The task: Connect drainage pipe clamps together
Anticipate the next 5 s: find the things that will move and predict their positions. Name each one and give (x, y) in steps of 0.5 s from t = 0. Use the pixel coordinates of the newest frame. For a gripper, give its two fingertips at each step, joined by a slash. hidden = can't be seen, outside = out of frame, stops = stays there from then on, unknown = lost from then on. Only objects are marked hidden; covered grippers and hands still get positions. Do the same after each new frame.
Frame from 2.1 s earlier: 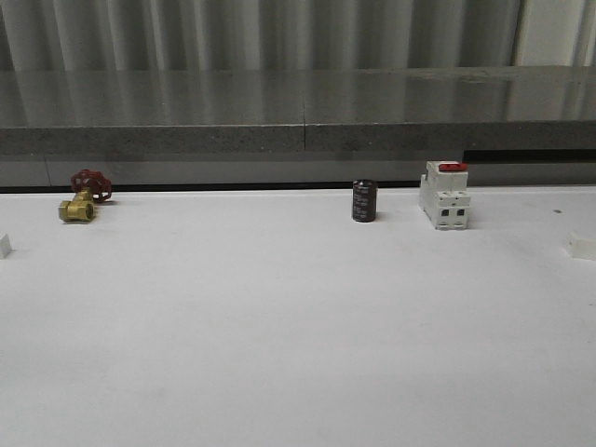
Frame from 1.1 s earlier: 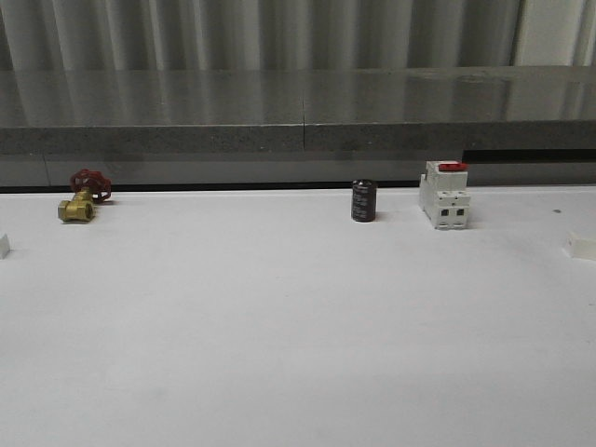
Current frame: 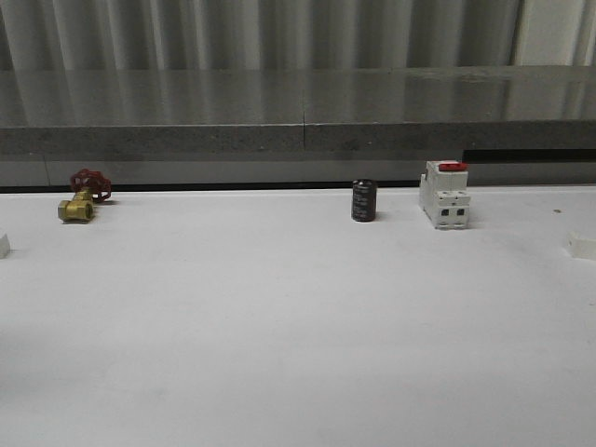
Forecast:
white half-ring pipe clamp: (3, 246) (3, 246) (3, 246) (16, 226) (123, 232) (191, 252) (196, 274) stops
robot's left gripper: outside outside outside outside (106, 225)/(111, 224) (164, 273)/(176, 270) (133, 205)/(170, 200) outside outside outside outside

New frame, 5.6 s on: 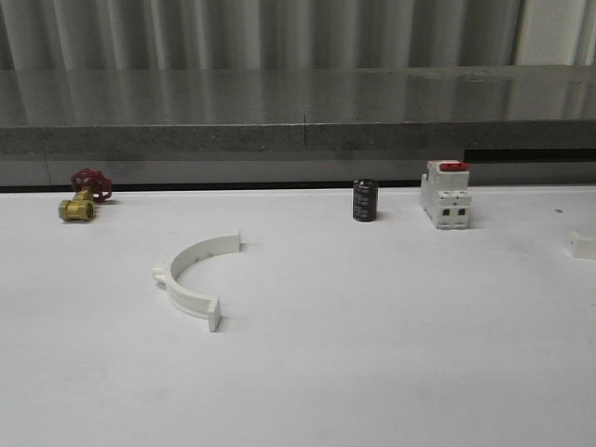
white half-ring pipe clamp: (584, 247) (542, 247) (501, 248) (436, 253) (335, 265) (271, 275) (264, 278) stops
robot's right gripper: outside outside outside (465, 246)/(491, 252) (338, 261)/(360, 265) (292, 278)/(312, 282) (277, 275)/(316, 284) (309, 213)/(335, 209) (512, 174)/(512, 174) outside outside

